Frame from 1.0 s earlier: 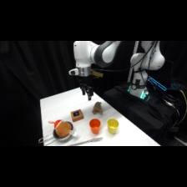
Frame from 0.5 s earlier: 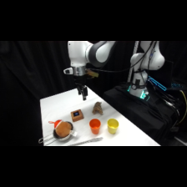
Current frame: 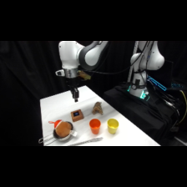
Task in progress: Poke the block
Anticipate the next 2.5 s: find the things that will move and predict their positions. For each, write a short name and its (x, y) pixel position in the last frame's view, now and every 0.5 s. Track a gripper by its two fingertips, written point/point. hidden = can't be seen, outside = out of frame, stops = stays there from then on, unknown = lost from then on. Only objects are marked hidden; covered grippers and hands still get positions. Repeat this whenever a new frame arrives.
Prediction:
black robot gripper: (75, 98)/(77, 102) (75, 104)/(76, 105) (76, 112)/(77, 112) (76, 113)/(76, 114) (75, 108)/(76, 108) (77, 101)/(78, 102)

